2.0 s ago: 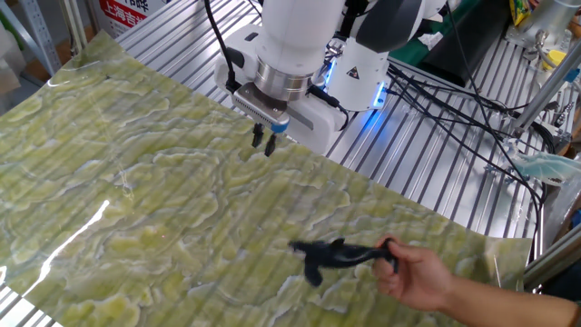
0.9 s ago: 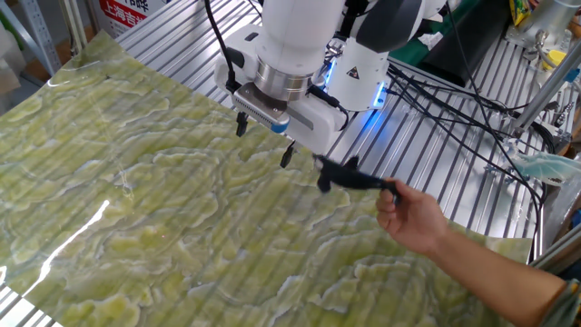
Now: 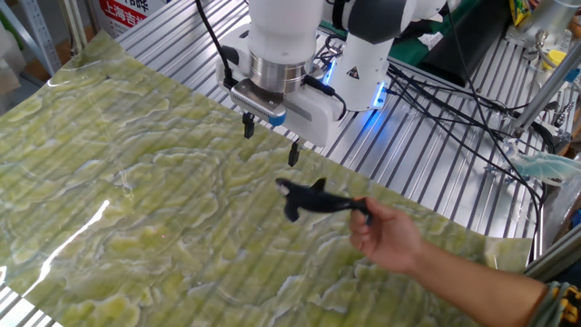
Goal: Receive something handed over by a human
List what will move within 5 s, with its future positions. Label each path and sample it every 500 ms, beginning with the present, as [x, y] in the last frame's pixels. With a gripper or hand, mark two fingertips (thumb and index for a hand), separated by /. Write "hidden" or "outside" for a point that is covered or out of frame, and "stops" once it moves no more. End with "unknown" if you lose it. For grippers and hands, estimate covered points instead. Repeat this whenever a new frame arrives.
black and white toy orca: [318, 201] [295, 233] [306, 218] [324, 189] [341, 166] [329, 168] [310, 185] [296, 210] [288, 242] [299, 213] [308, 195]
human hand: [366, 200]/[355, 204] [346, 224]/[336, 229] [354, 210]/[344, 215] [370, 186]/[361, 191] [385, 168]/[375, 173] [373, 169]/[363, 174] [358, 183]/[348, 187] [347, 200]/[337, 204] [338, 221]/[328, 226] [347, 198]/[337, 203] [356, 184]/[346, 189]
gripper: [251, 138]/[290, 162] [252, 136]/[288, 163] [253, 132]/[285, 163] [249, 134]/[280, 165] [239, 137]/[270, 170] [220, 141]/[249, 173] [221, 141]/[243, 176] [226, 144]/[241, 181] [240, 151]/[245, 188] [258, 164]/[255, 197] [264, 171]/[255, 202]

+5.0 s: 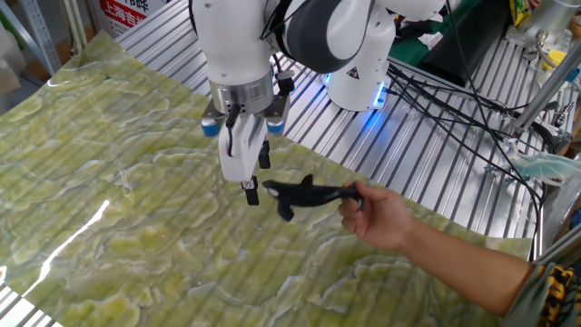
black and white toy orca: [308, 195] [313, 197] [317, 198] [322, 200] [318, 202] [316, 203] [311, 208] [299, 220] [286, 230] [257, 247] [226, 263]
human hand: [356, 184]/[346, 189] [361, 186]/[351, 191] [366, 188]/[356, 192] [370, 190]/[361, 194] [368, 193]/[359, 199] [370, 206]/[356, 208] [399, 232]/[389, 234] outside outside outside outside
gripper: [264, 171]/[255, 202] [275, 182]/[266, 213] [311, 188]/[306, 223] [321, 185]/[317, 220] [321, 185]/[317, 220] [321, 185]/[317, 220] [304, 206]/[304, 221] [294, 216]/[295, 232] [276, 228]/[279, 246] [247, 243]/[253, 263] [208, 263]/[217, 285]

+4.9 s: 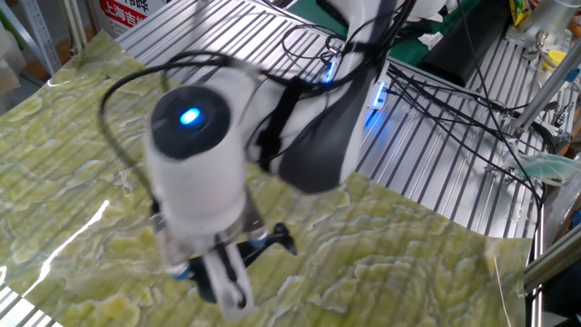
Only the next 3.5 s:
black and white toy orca: [230, 262] [213, 269] [203, 272] [193, 275] [193, 275] [199, 267] [206, 258] [210, 253]
gripper: [210, 262]/[218, 284] [200, 268]/[211, 289] [180, 277]/[193, 297] [176, 279]/[190, 299] [176, 280]/[191, 299] [176, 279]/[191, 299] [189, 265]/[204, 283] [189, 264]/[205, 281]

